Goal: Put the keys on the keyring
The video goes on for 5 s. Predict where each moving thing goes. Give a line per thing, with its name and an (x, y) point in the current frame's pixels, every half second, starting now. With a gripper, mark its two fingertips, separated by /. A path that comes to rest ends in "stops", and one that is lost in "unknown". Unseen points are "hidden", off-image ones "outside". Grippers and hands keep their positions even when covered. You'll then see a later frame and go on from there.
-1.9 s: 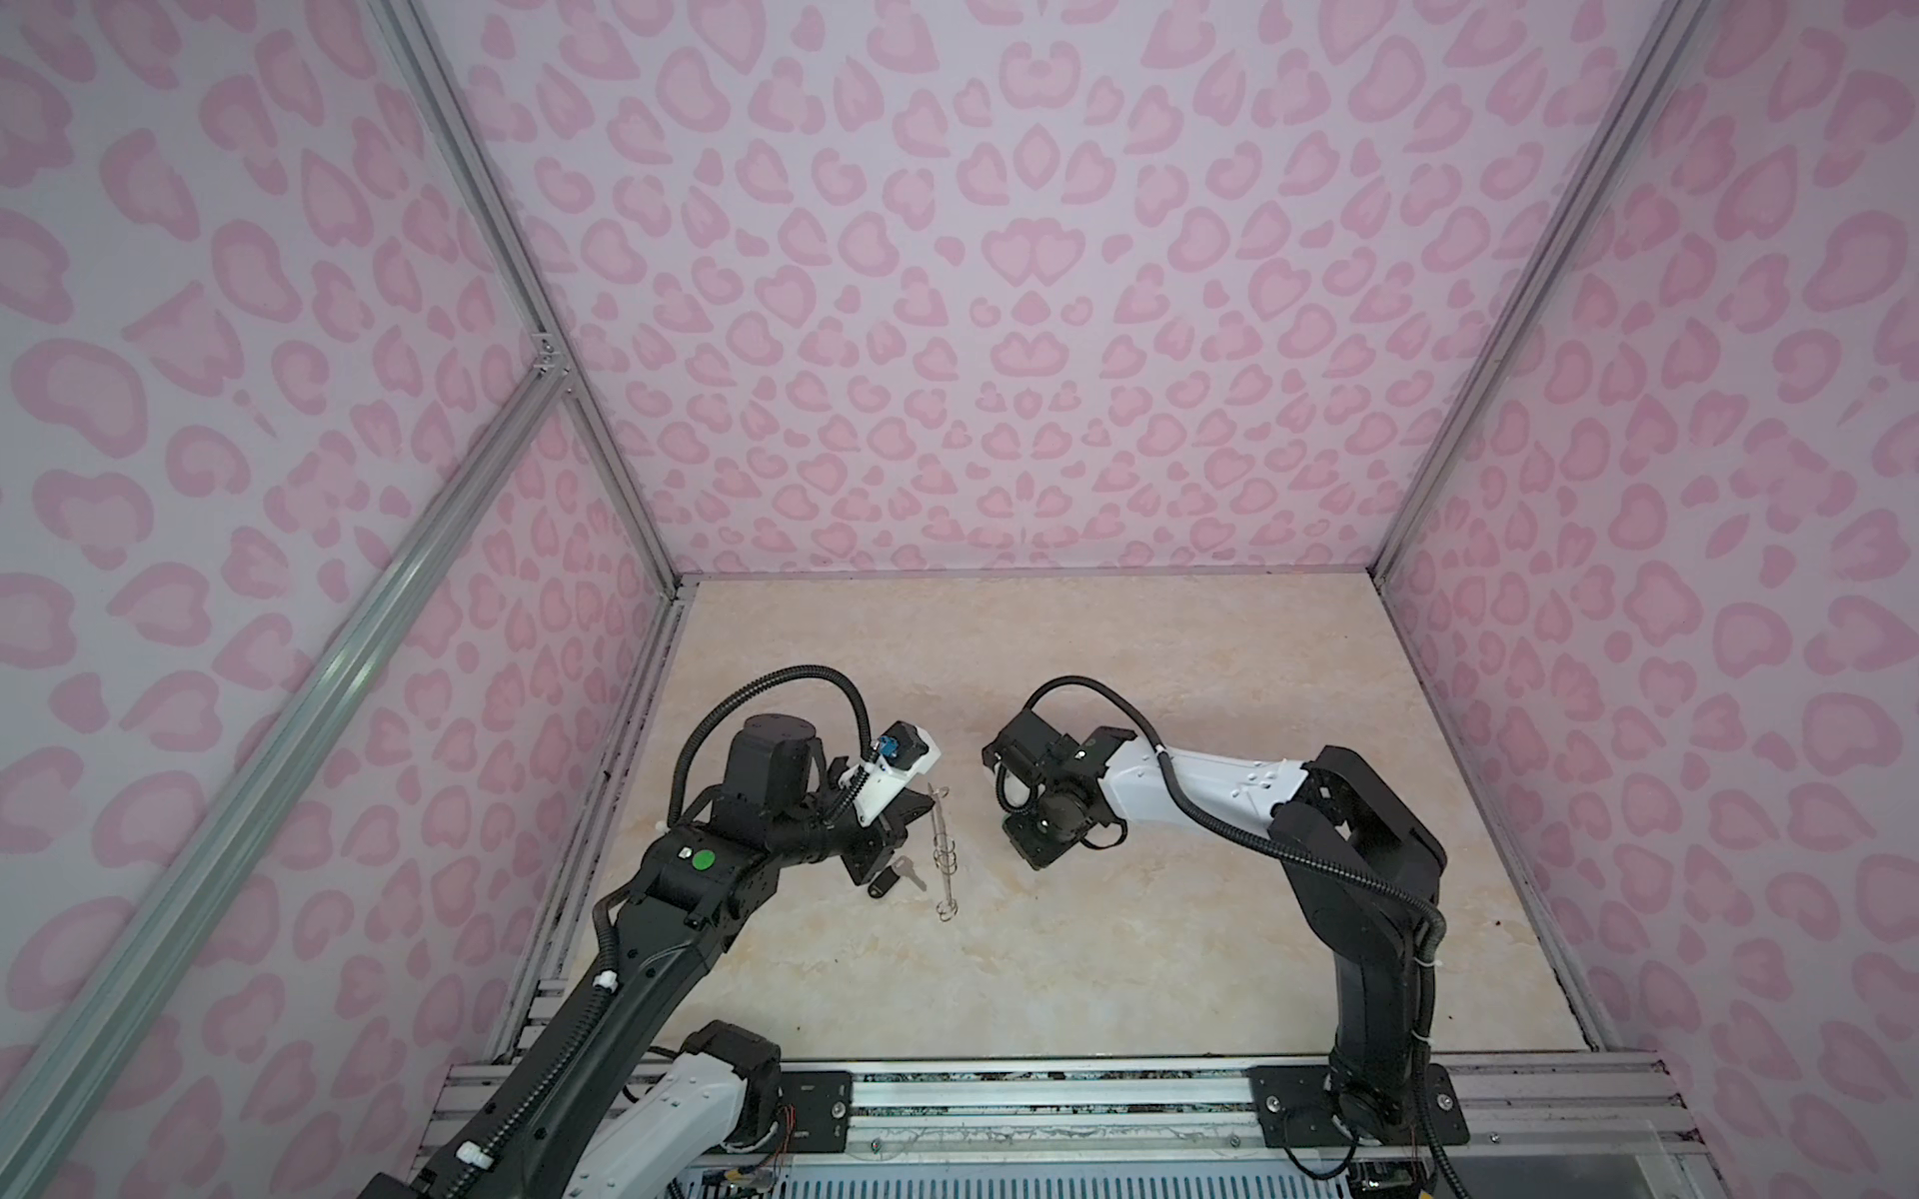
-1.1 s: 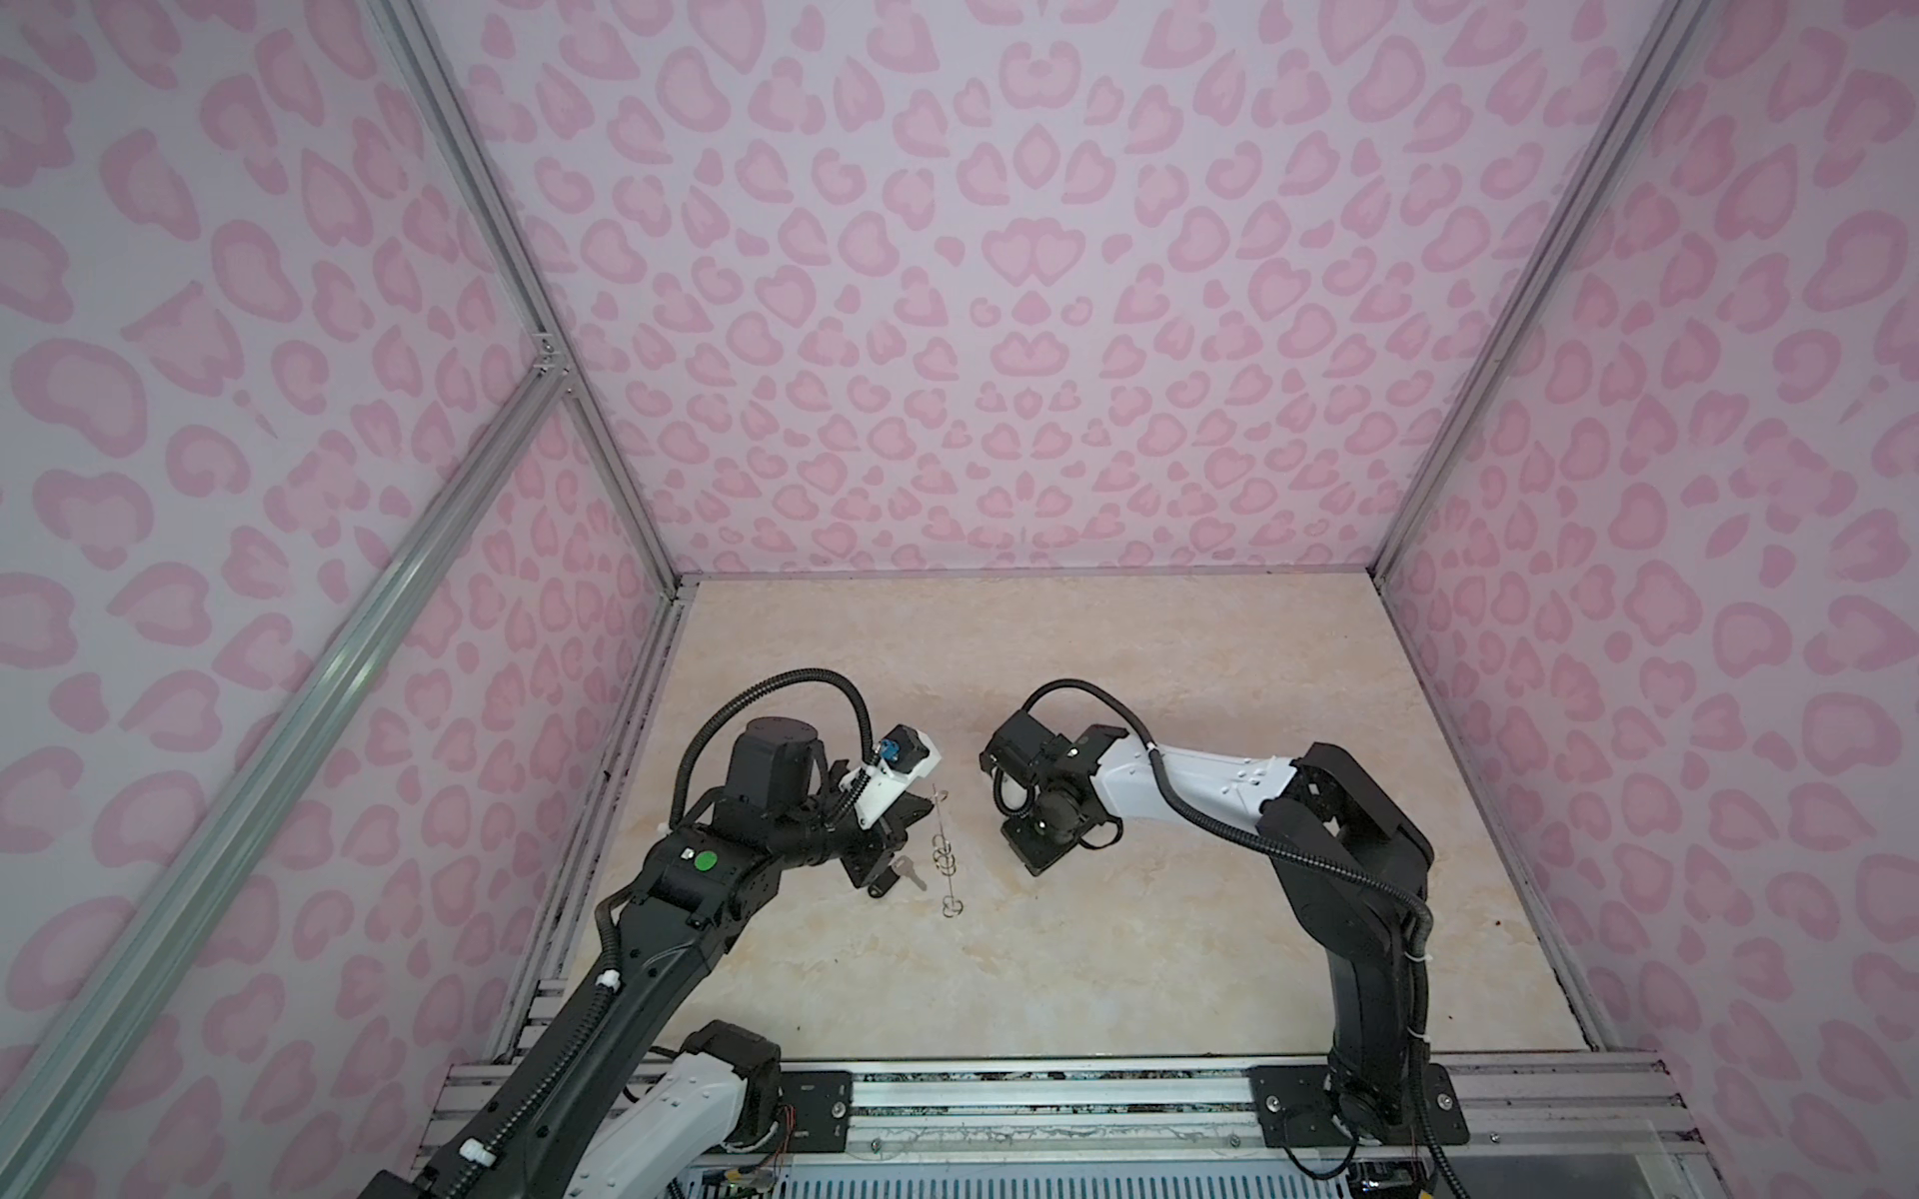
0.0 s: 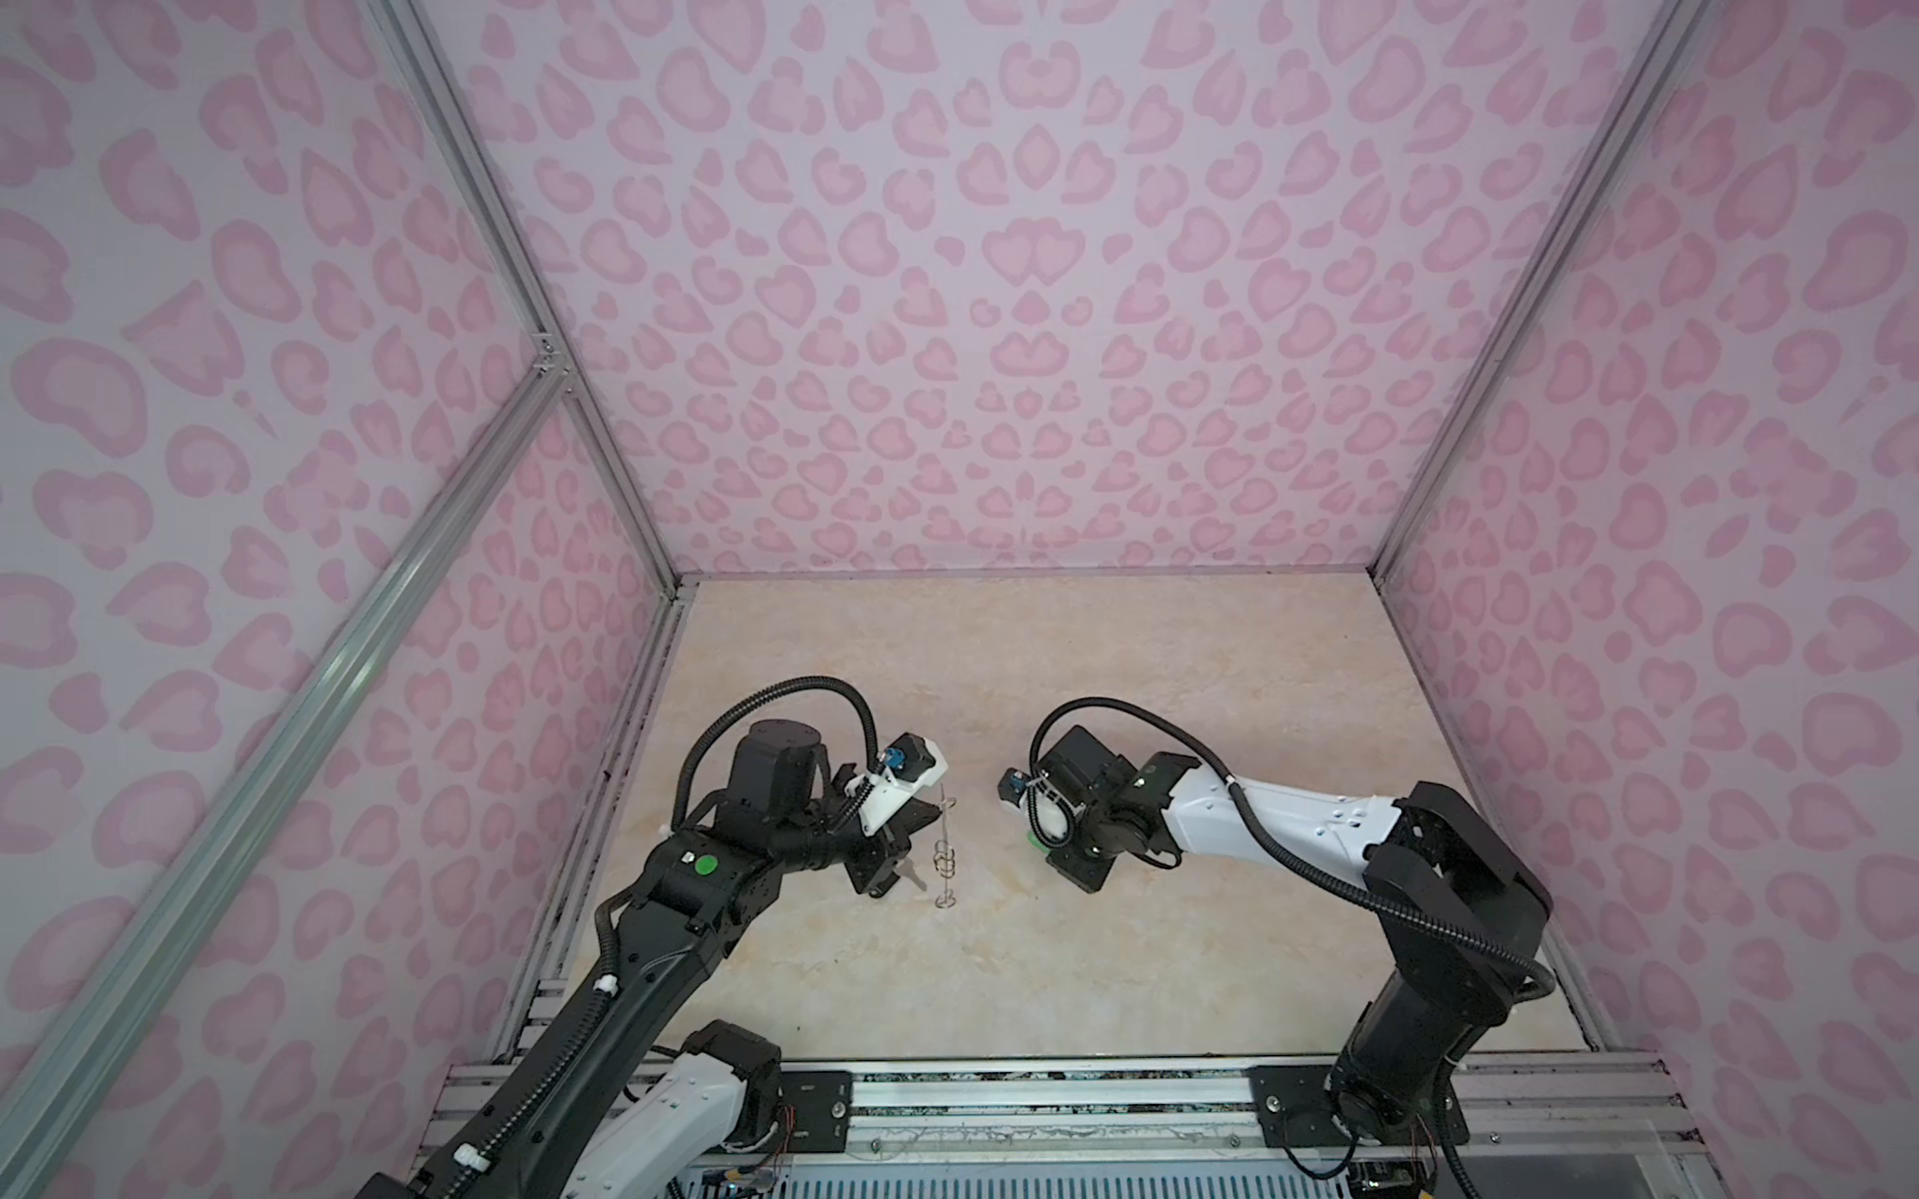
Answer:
metal keyring plate with rings: (945, 845) (955, 847) (962, 845) (965, 839) (970, 846) (969, 845) (969, 842) (971, 851) (990, 855) (1011, 863) (1037, 884)
robot's left gripper: (937, 813)/(937, 813) (944, 819)/(944, 819) (948, 816)/(948, 817) (951, 818)/(951, 819) (953, 819)/(954, 820) (954, 820)/(955, 820) (955, 820)/(955, 820) (956, 821)/(956, 821) (979, 831)/(979, 831) (1005, 830)/(1005, 831) (1029, 855)/(1029, 856)

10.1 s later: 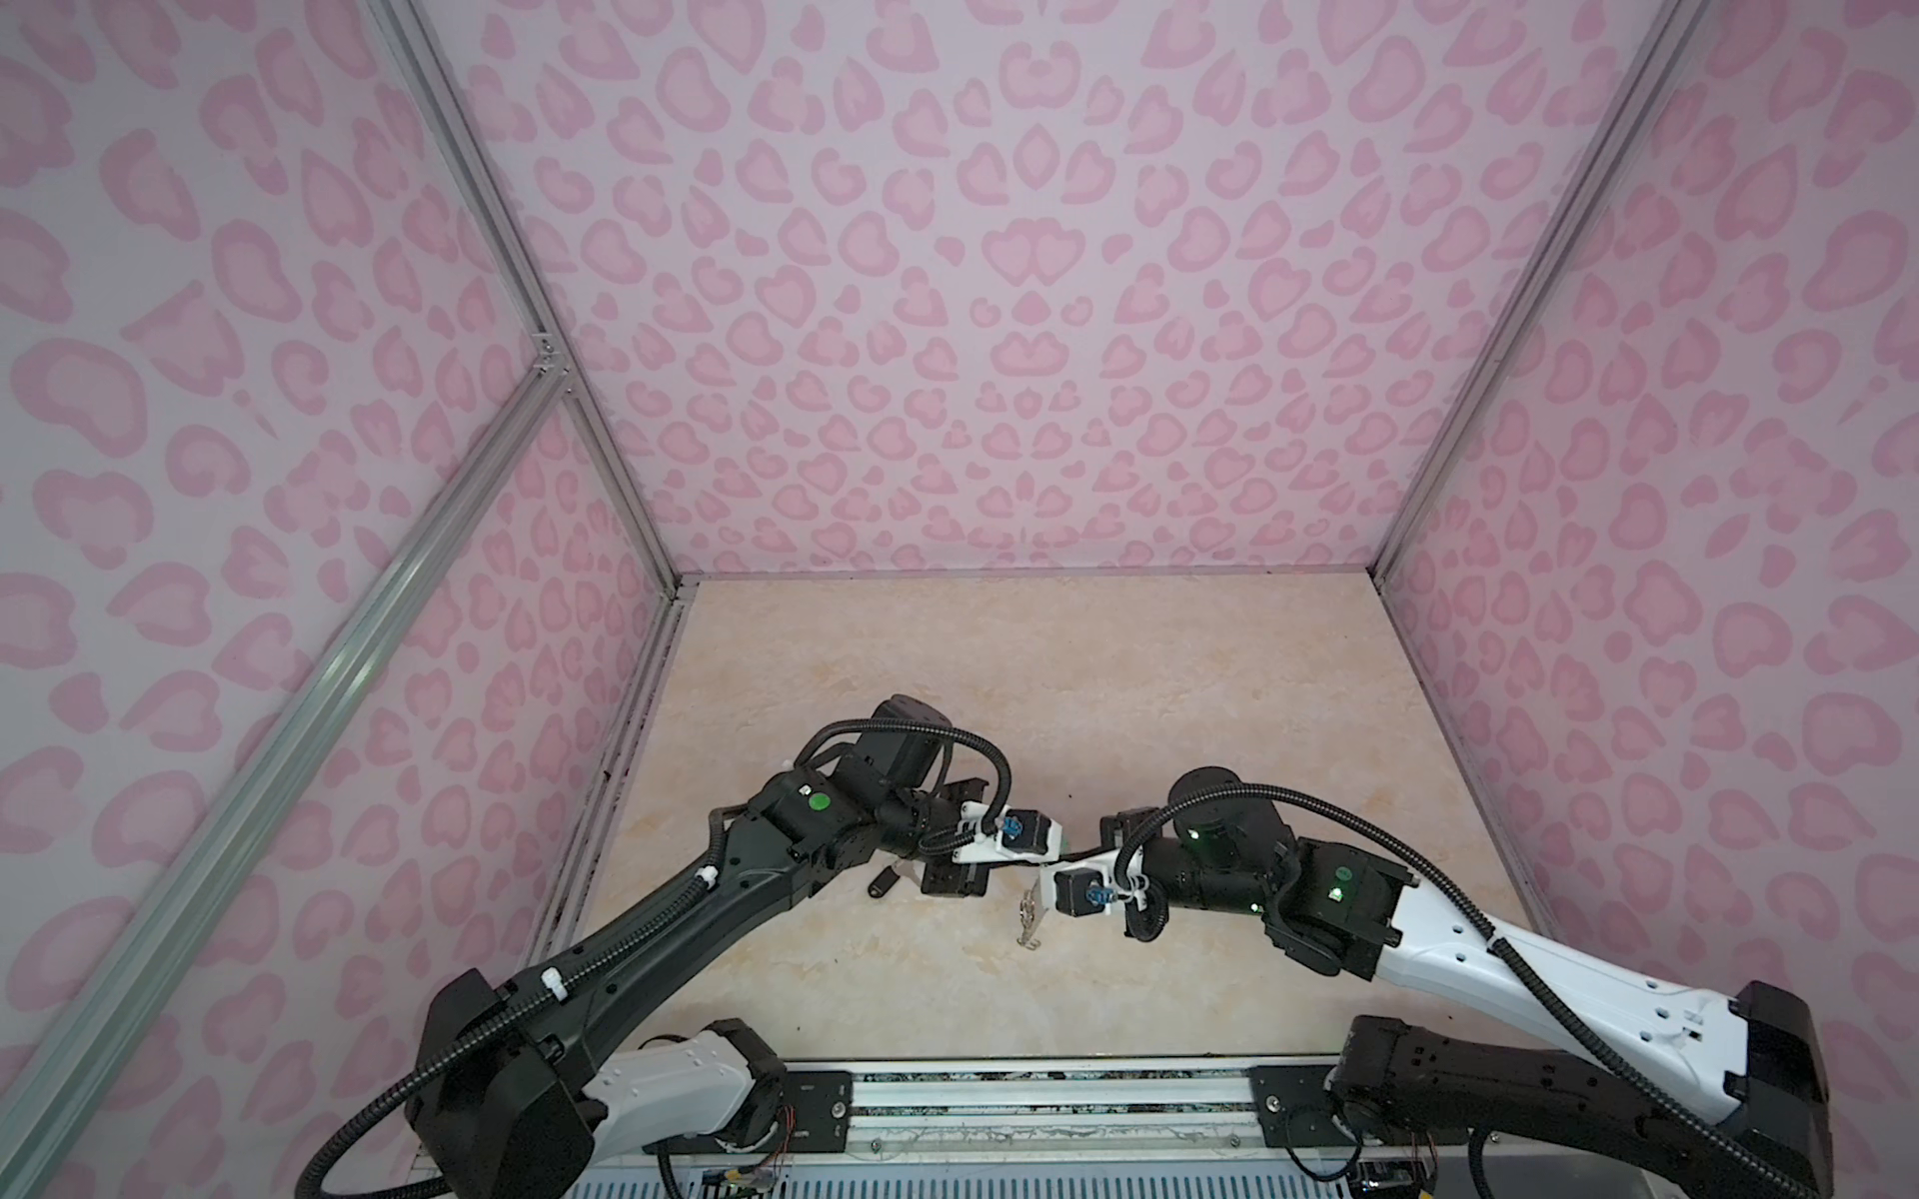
metal keyring plate with rings: (1037, 893) (1043, 895) (1046, 895) (1046, 899) (1044, 912) (1053, 920) (1078, 918) (1097, 917) stops
key with green tag: hidden hidden hidden (1059, 857) hidden hidden hidden hidden (1160, 824) hidden hidden
robot's left gripper: (1035, 859)/(1035, 860) (1038, 859)/(1038, 860) (1037, 861)/(1036, 861) (1035, 860)/(1035, 861) (1036, 863)/(1036, 863) (1036, 861)/(1036, 862) (1032, 822)/(1034, 837) (1032, 819)/(1035, 835) (1033, 819)/(1037, 836) (1028, 811)/(1033, 831) (1011, 813)/(1018, 834)
robot's right gripper: (1052, 864)/(1052, 863) (1060, 862)/(1060, 861) (1065, 868)/(1065, 868) (1067, 873)/(1067, 872) (1075, 867)/(1075, 866) (1076, 870)/(1076, 869) (1142, 812)/(1142, 812) (1180, 831)/(1181, 831) (1182, 817)/(1197, 809) (1151, 838)/(1168, 825) (1143, 879)/(1159, 865)

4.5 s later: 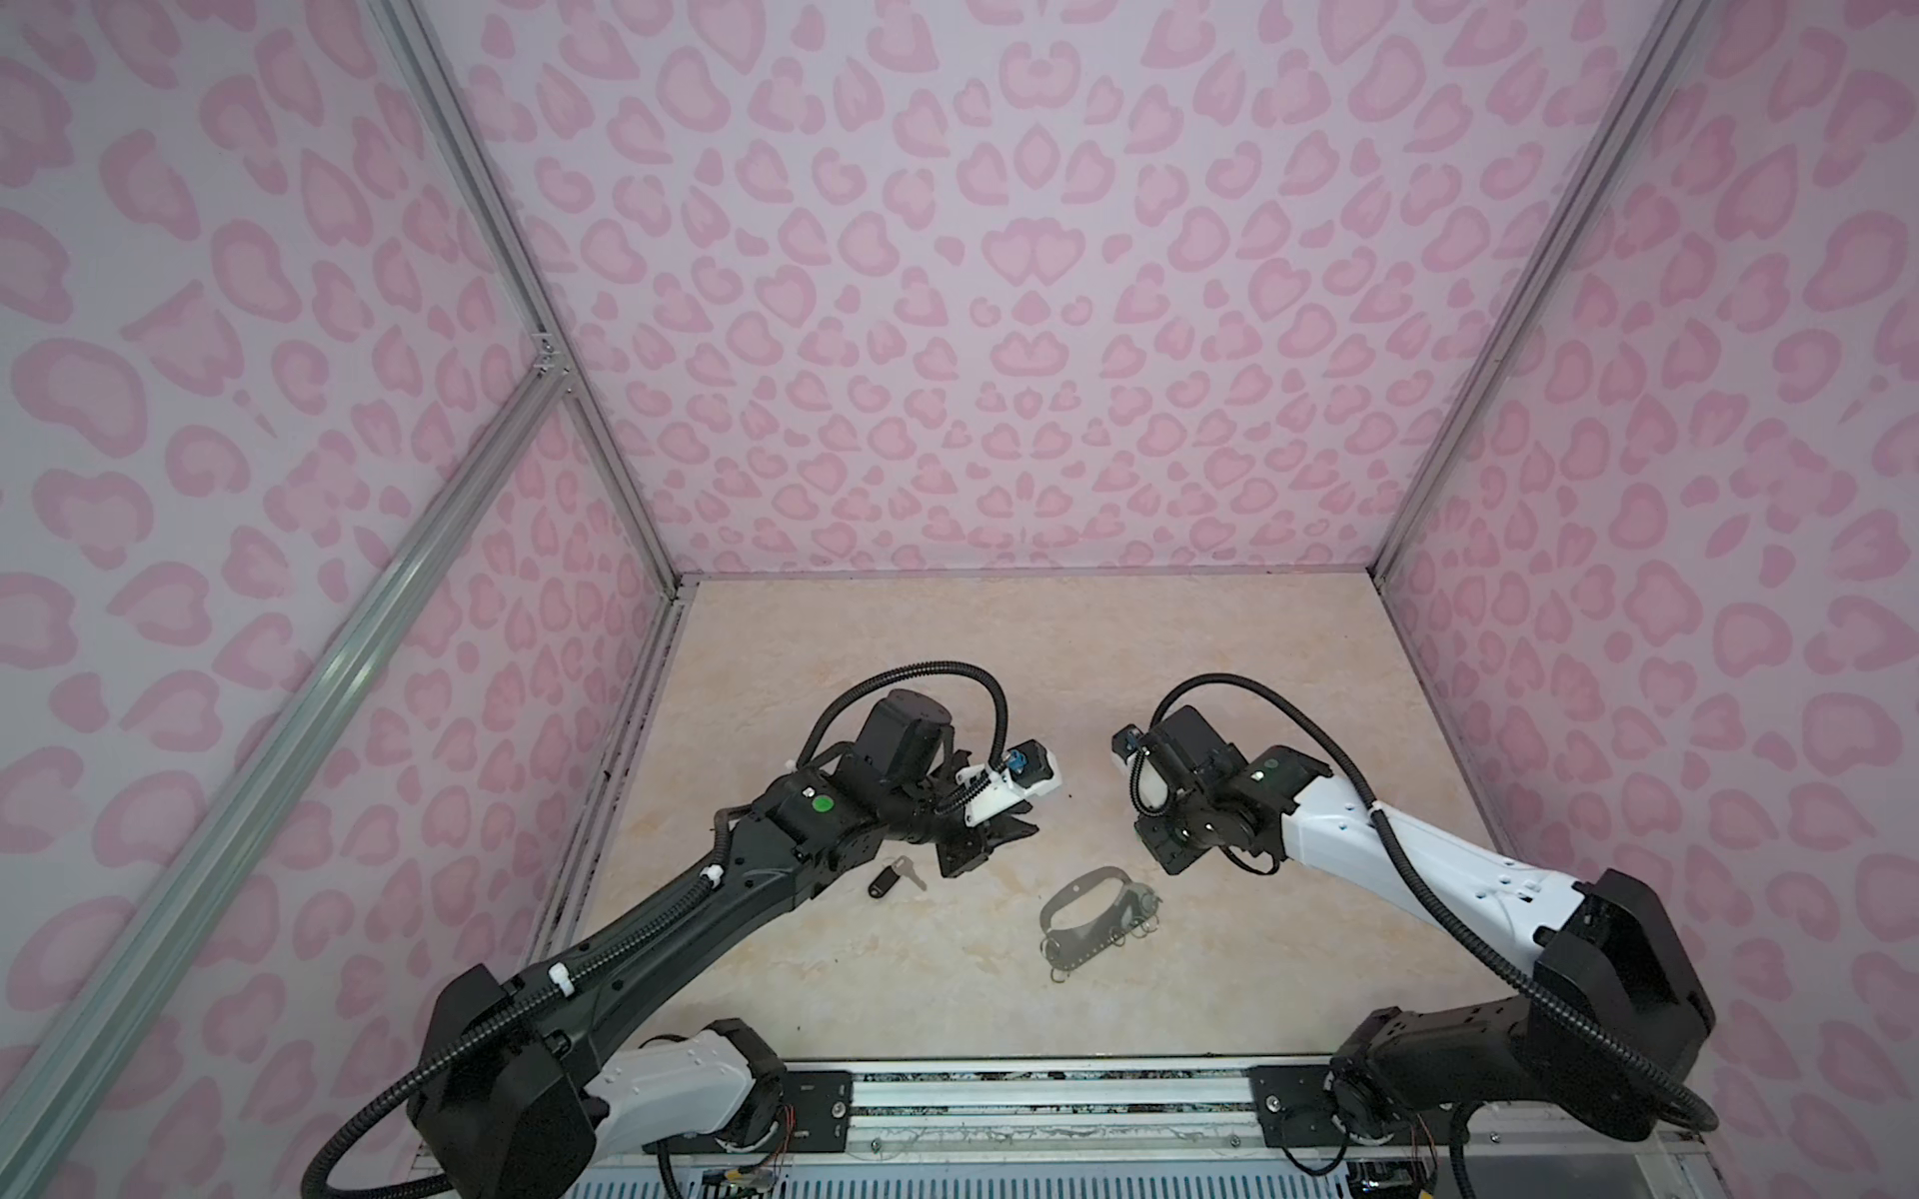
metal keyring plate with rings: (1097, 917) (1097, 917) (1097, 917) (1095, 915) (1080, 900) (1067, 860) (1040, 875) (1035, 854) (1039, 854) (1046, 864) (1052, 875)
robot's right gripper: (1151, 838)/(1168, 825) (1143, 879)/(1159, 865) (1152, 892)/(1164, 882) (1159, 892)/(1160, 892) (1133, 855)/(1134, 855) (1074, 824)/(1074, 823) (1056, 834)/(1056, 833) (1048, 839)/(1048, 838) (1047, 842)/(1047, 842) (1046, 844)/(1046, 833) (1081, 846)/(1085, 829)

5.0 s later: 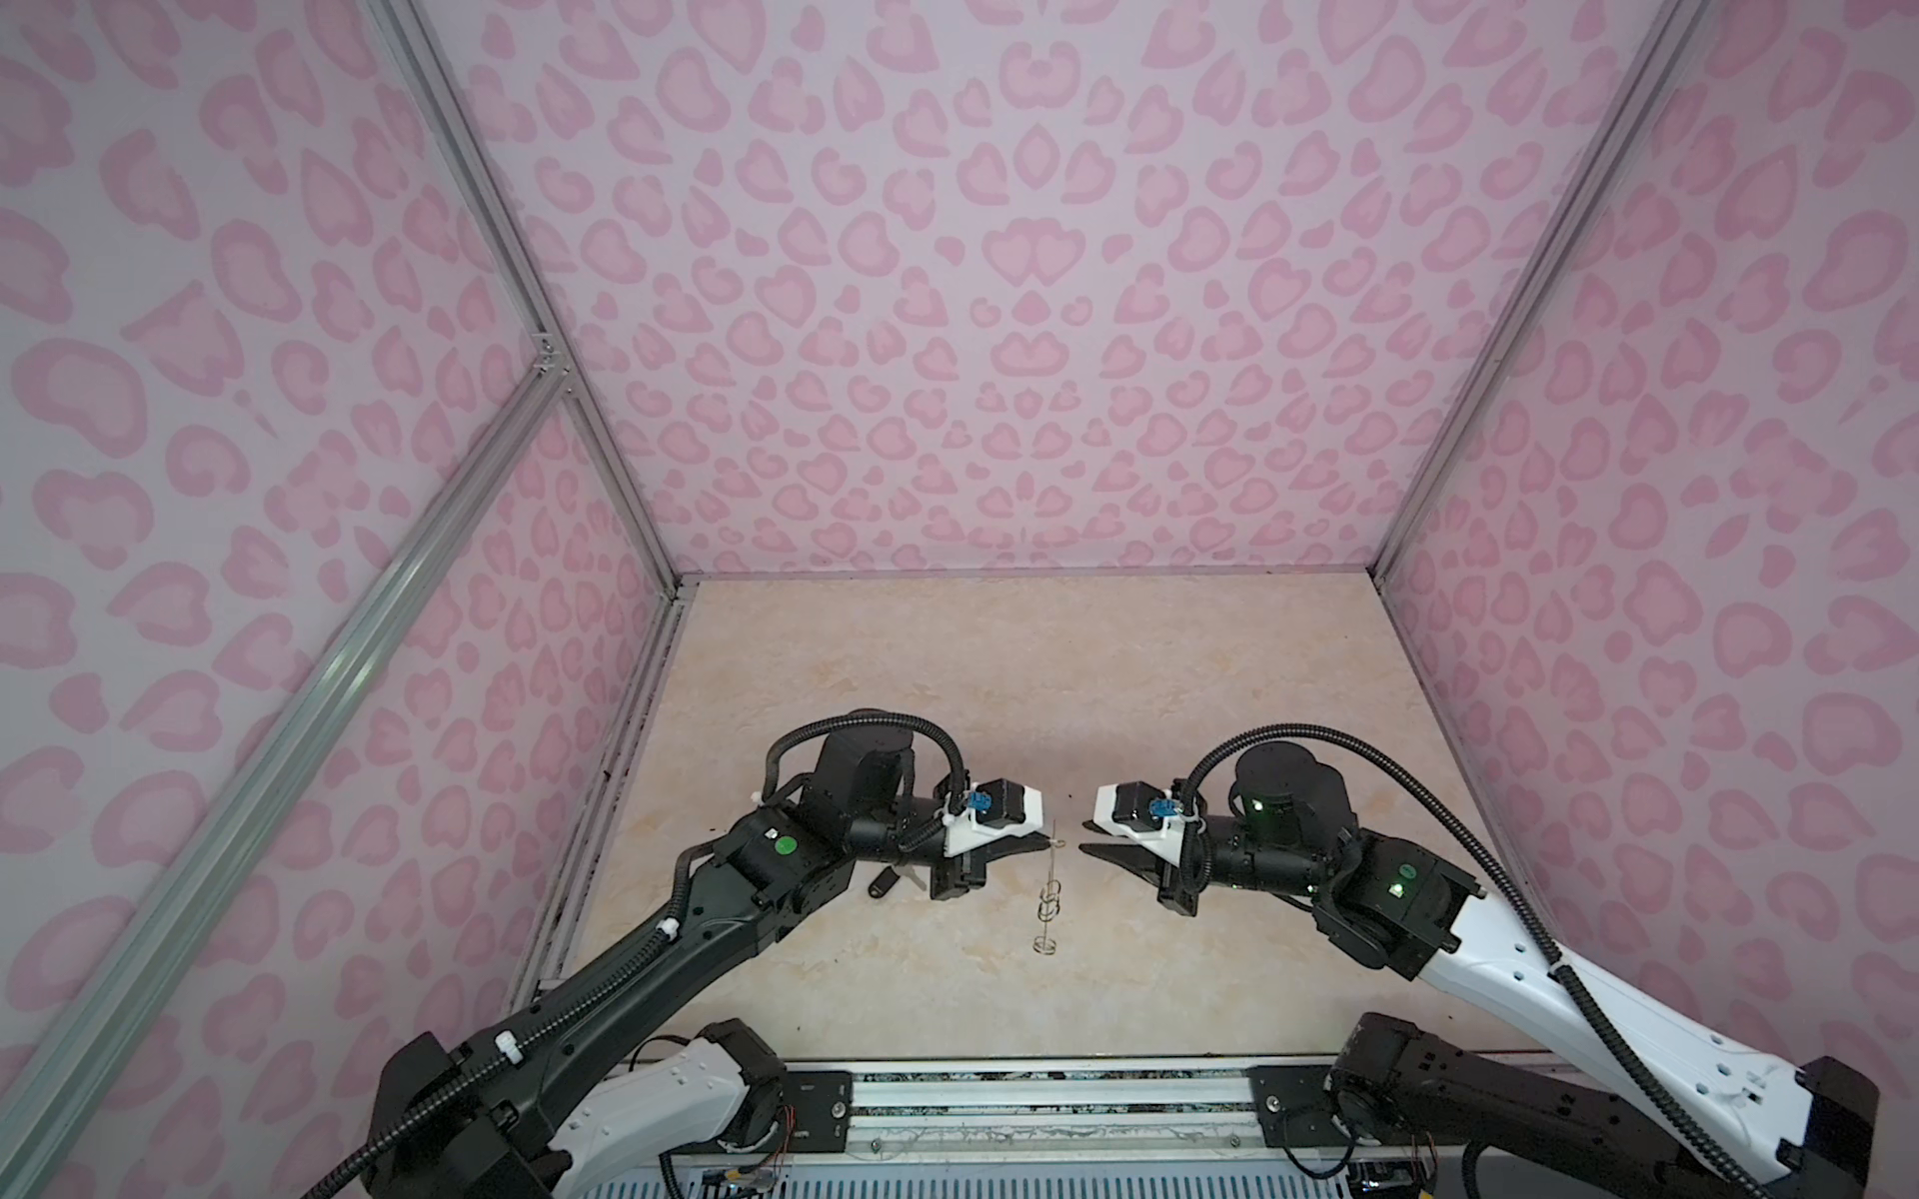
robot's left gripper: (1047, 842)/(1047, 843) (1053, 838)/(1053, 838) (1053, 837)/(1053, 838) (1054, 841)/(1054, 841) (1056, 842)/(1056, 843) (1040, 803)/(1043, 832) (1052, 821)/(1054, 851) (1067, 837)/(1067, 852) (1070, 846)/(1070, 848) (1069, 831)/(1070, 831) (1082, 823)/(1082, 824)

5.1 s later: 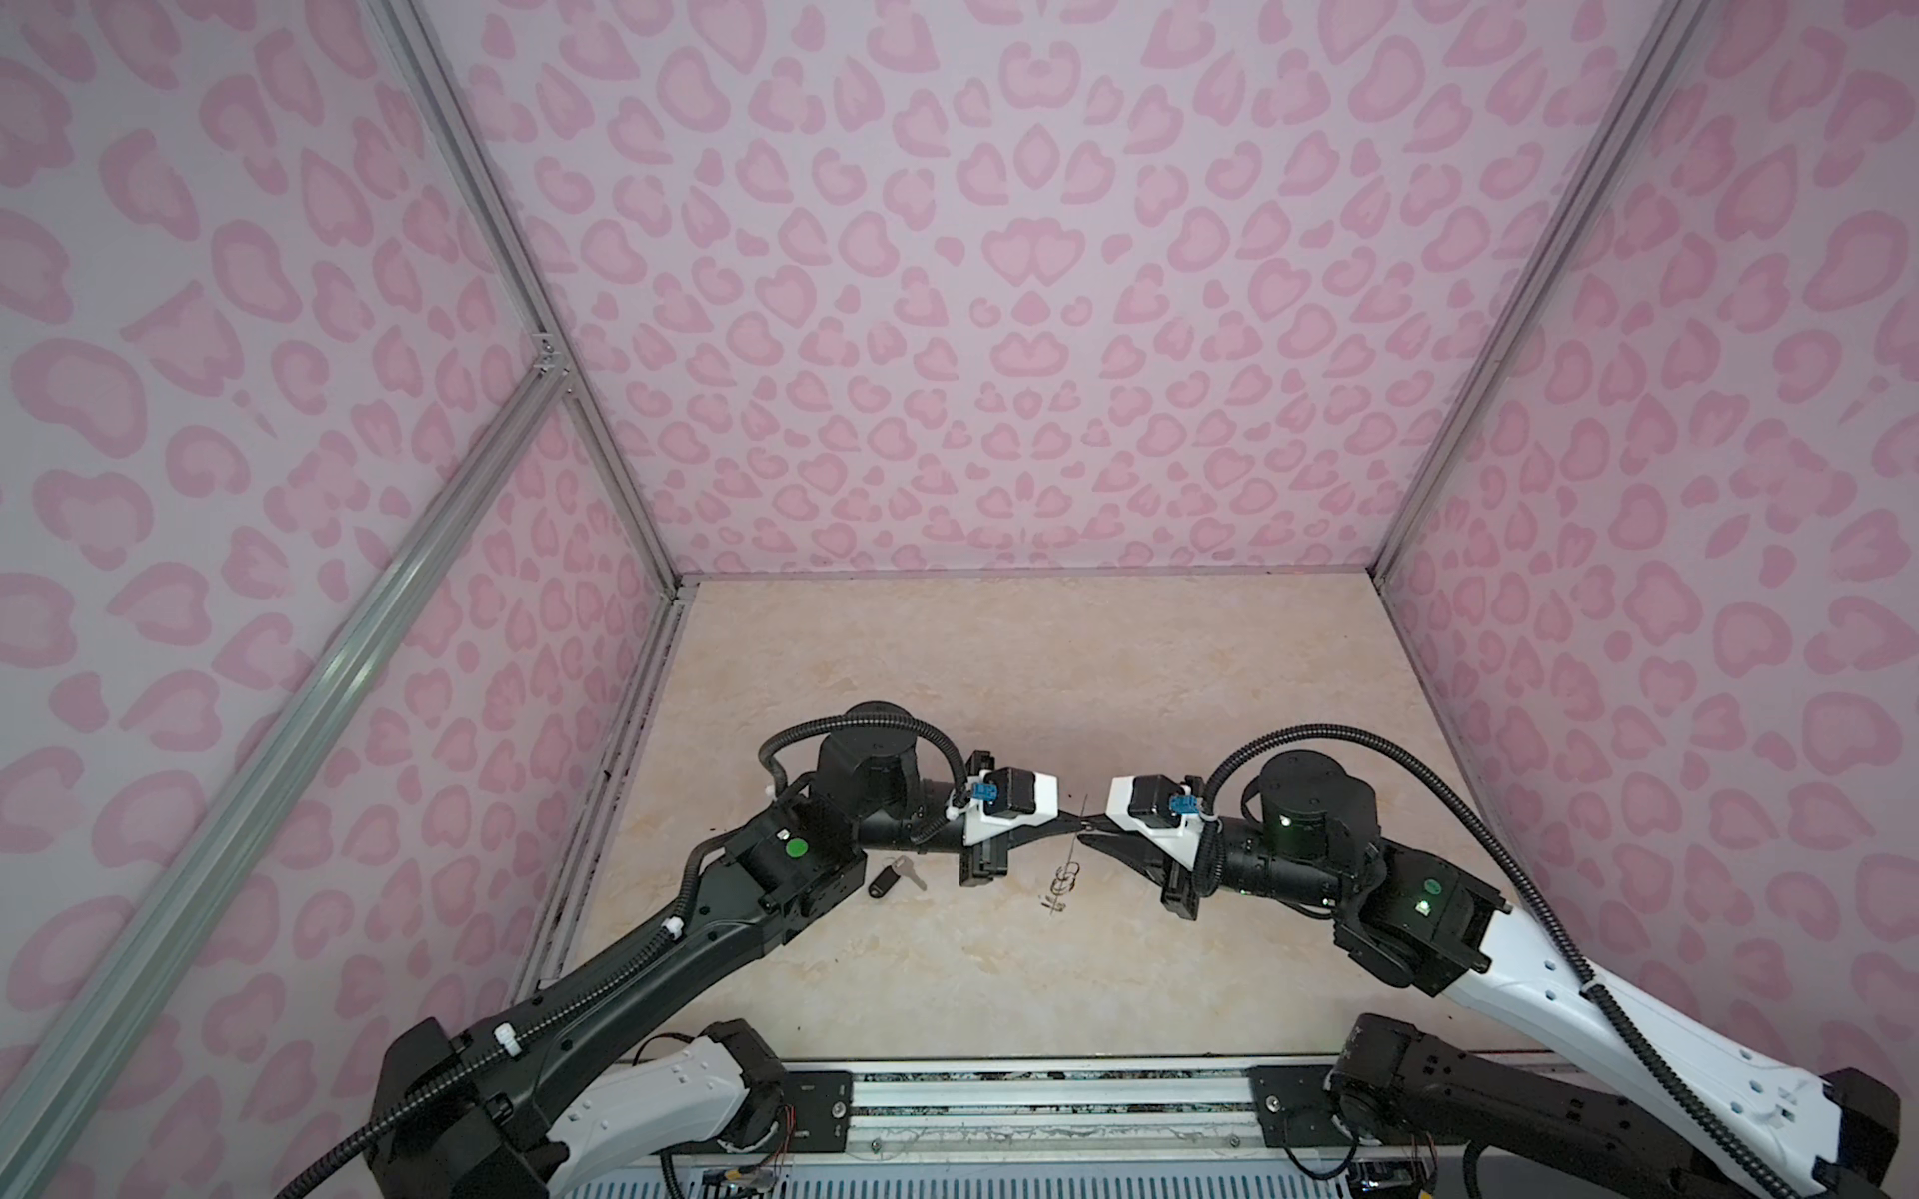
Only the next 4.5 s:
robot's left gripper: (1083, 825)/(1083, 826) (1079, 801)/(1080, 831) (1064, 808)/(1066, 834) (1069, 826)/(1069, 842) (1070, 832)/(1070, 832) (1040, 813)/(1041, 814) stops
robot's right gripper: (1081, 836)/(1083, 824) (1081, 830)/(1081, 829) (1083, 845)/(1083, 844) (1080, 848)/(1080, 847) (1088, 849)/(1097, 821) (1159, 803)/(1189, 790) (1186, 810)/(1218, 806) (1164, 816)/(1194, 807) (1178, 825)/(1197, 820) (1178, 822)/(1189, 819)

